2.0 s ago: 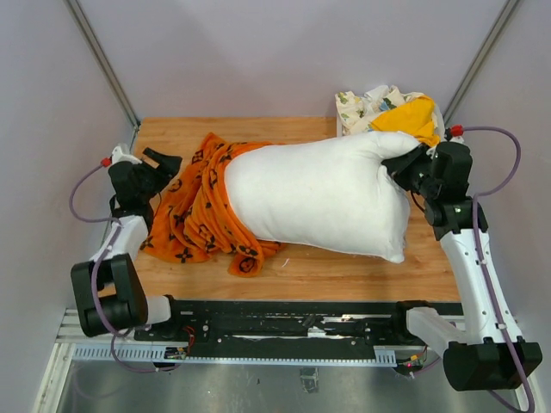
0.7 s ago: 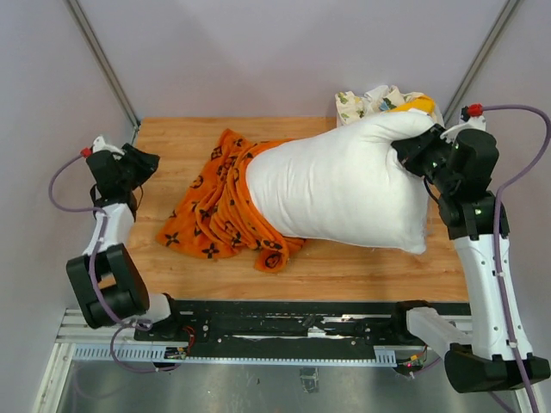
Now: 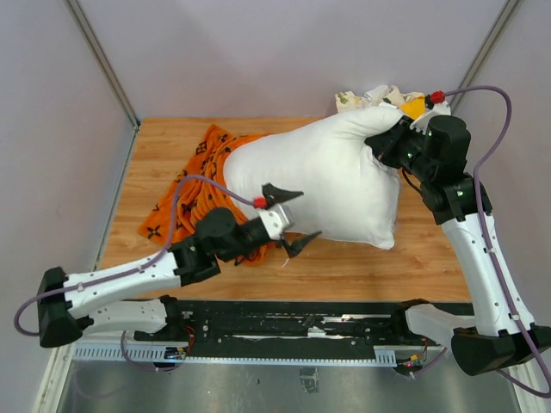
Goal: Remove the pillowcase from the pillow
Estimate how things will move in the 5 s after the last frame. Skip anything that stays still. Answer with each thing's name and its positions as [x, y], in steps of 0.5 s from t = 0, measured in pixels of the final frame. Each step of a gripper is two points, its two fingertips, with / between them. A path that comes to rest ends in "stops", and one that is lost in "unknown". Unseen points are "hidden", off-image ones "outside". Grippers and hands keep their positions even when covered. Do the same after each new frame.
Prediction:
white pillow: [309, 179] [309, 176] [314, 131] [258, 114] [240, 99] [238, 93] [231, 85] [224, 81] [214, 101] [192, 104] [188, 103]
orange patterned pillowcase: [202, 200] [202, 200] [217, 169] [200, 208] [224, 233] [225, 239] [232, 233] [239, 228] [245, 231] [230, 242] [224, 244]
robot's left gripper: [304, 194]/[322, 230] [323, 204]/[343, 231] [316, 158]/[317, 158] [225, 84]/[226, 84] [216, 59]/[217, 60] [224, 49]/[226, 49] [229, 44]/[230, 44] [222, 41]/[223, 40] [186, 29]/[188, 28] [171, 26]/[172, 25] [182, 24]/[183, 23]
robot's right gripper: [369, 139]/[372, 140] [367, 139]/[369, 140] [365, 126]/[393, 134] [354, 154]/[379, 162] [285, 178]/[308, 181] [296, 160]/[324, 152] [258, 187]/[286, 169] [250, 179]/[258, 173] [294, 210]/[295, 210] [303, 211]/[328, 196] [256, 276]/[273, 253]

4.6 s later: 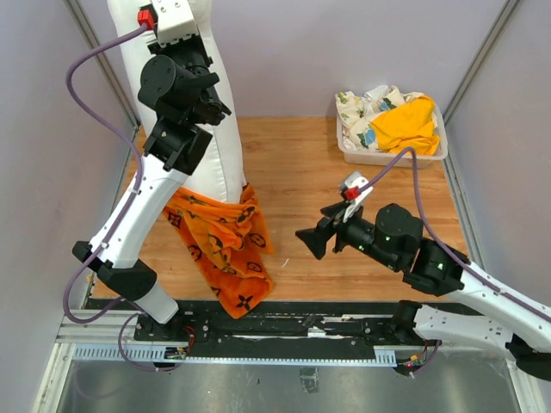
white pillow: [185, 103] [189, 102] [192, 102] [164, 98] [149, 107] [134, 129] [100, 154] [205, 146] [194, 160] [164, 167] [153, 196]
orange patterned pillowcase: [224, 245] [225, 244] [225, 243] [258, 229] [295, 219] [314, 224] [331, 234] stops
robot's left gripper: [172, 25]/[173, 25] [183, 24]/[184, 24] [180, 24]/[182, 24] [132, 18]/[133, 17] [31, 12]/[33, 11] outside [60, 16]/[62, 16] [213, 104]/[214, 104] [189, 112]/[190, 112] [195, 132]/[196, 132] [211, 156]/[212, 156]
robot's right gripper: [296, 229]/[319, 210] [241, 273]/[258, 249] [236, 257]/[240, 255] [322, 242]/[322, 242] [383, 200]/[384, 200] [395, 209]/[396, 210] [403, 200]/[403, 201] [396, 206]/[397, 207] [391, 206]/[392, 206] [383, 205]/[384, 206] [379, 207]/[380, 207]

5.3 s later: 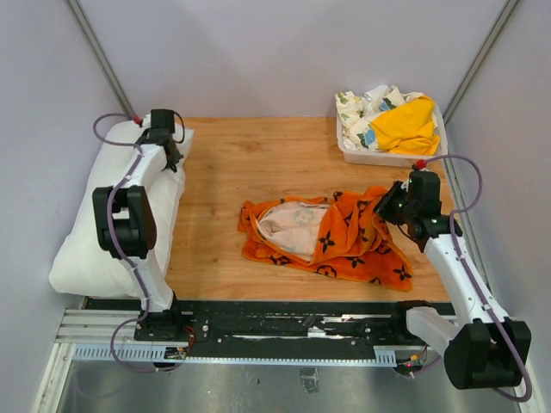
orange patterned pillowcase: [328, 236] [322, 237] [317, 235] [319, 237] [320, 233] [318, 222] [311, 210] [306, 212] stops
robot's left gripper: [169, 165]/[170, 164] [151, 152]/[176, 138] [217, 170]/[244, 166] [234, 230]/[257, 227] [256, 220]/[265, 218] [263, 131]/[263, 131] [208, 195]/[234, 192] [205, 201]/[232, 195] [207, 215]/[231, 206] stops
robot's right gripper: [372, 206]/[372, 207] [344, 210]/[346, 210] [347, 195]/[349, 195] [381, 220]/[383, 221] [373, 222]/[374, 222] [358, 158]/[359, 158] [343, 238]/[368, 237] [353, 199]/[382, 204] [294, 187]/[317, 187] [295, 188]/[311, 181] [303, 190]/[315, 182]

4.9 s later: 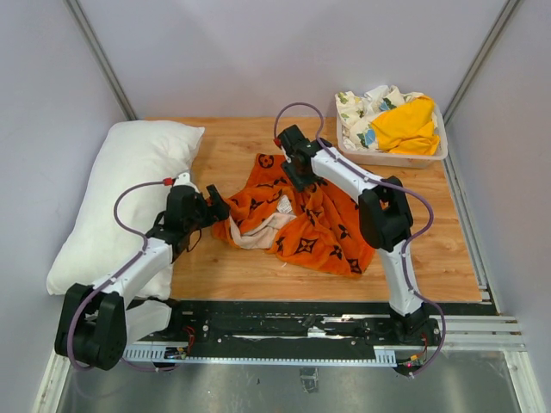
orange patterned pillowcase: [306, 213] [306, 213] [306, 213] [308, 211] [311, 210] [313, 210] [313, 210] [313, 210] [313, 210] [313, 210] [309, 197]
robot's left gripper: [203, 214]/[228, 206] [203, 216]/[227, 207] [203, 216]/[228, 208] [201, 214]/[226, 206] [204, 217]/[228, 208] [223, 213]/[243, 201] [224, 207]/[230, 183] [236, 216]/[237, 192] [240, 208]/[240, 194] [247, 203]/[247, 203] [219, 129]/[219, 129]
robot's right gripper: [303, 190]/[315, 182] [296, 197]/[306, 188] [307, 194]/[316, 187] [336, 184]/[337, 184] [375, 180]/[376, 181] [372, 183]/[373, 183] [370, 186]/[371, 186] [368, 185]/[369, 186] [368, 186]/[369, 186] [368, 186]/[369, 186] [379, 158]/[379, 159]

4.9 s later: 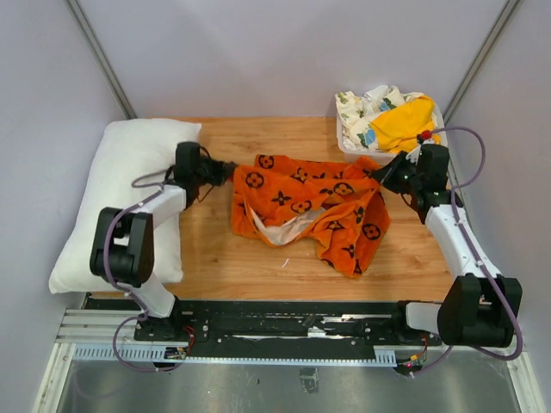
white pillow: [129, 205] [135, 206] [140, 206] [142, 205] [143, 203] [143, 204] [143, 204] [145, 201] [146, 199] [144, 199] [137, 201]
orange patterned pillowcase: [312, 207] [302, 168] [289, 135] [296, 194] [305, 242] [292, 264] [278, 260] [279, 256] [279, 251] [280, 251] [276, 246]
white bin of cloths: [391, 127] hidden hidden hidden [391, 127] [391, 127] [393, 127] [401, 126] [410, 126] stops
robot's left gripper: [235, 166]/[235, 166] [163, 96]/[163, 96] [76, 88]/[76, 88] [62, 59]/[62, 59] [217, 110]/[217, 110] [211, 150]/[211, 150] [187, 137]/[187, 137] [196, 121]/[196, 121] [218, 148]/[218, 148] [208, 166]/[209, 166] [191, 152]/[191, 152]
robot's right gripper: [373, 174]/[374, 174] [410, 105]/[410, 105] [521, 99]/[522, 99] [549, 67]/outside [391, 117]/[392, 118] [365, 147]/[365, 148] [331, 145]/[332, 146] [340, 132]/[340, 132] [355, 140]/[356, 140] [357, 139]/[358, 139] [348, 133]/[349, 133]

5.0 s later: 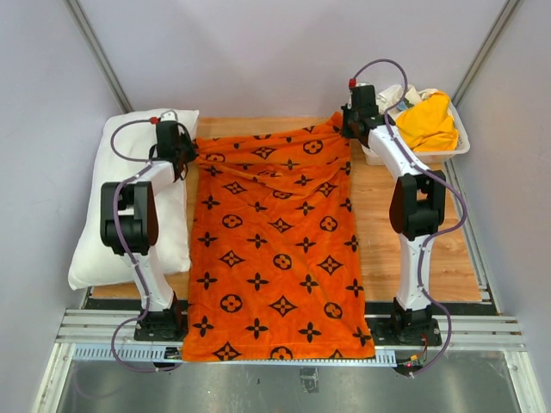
white pillow: [137, 200] [125, 208] stops
orange patterned pillowcase: [276, 246] [273, 252] [277, 229] [282, 196] [284, 173] [284, 177] [283, 202] [282, 224] [282, 228] stops
robot's left gripper: [191, 151]/[191, 151] [181, 169]/[181, 169] [191, 114]/[191, 114] [206, 78]/[207, 78] [199, 61]/[200, 61] [197, 81]/[197, 81] [189, 128]/[189, 128] [191, 192]/[191, 192] [195, 224]/[195, 224] [182, 217]/[201, 204] [220, 174]/[223, 173]
robot's right gripper: [348, 132]/[349, 132] [340, 142]/[341, 142] [356, 113]/[357, 113] [374, 87]/[375, 87] [376, 64]/[376, 64] [374, 79]/[375, 79] [378, 131]/[379, 131] [378, 196]/[379, 196] [376, 238]/[378, 239] [376, 226]/[401, 239] [362, 189]/[365, 190]

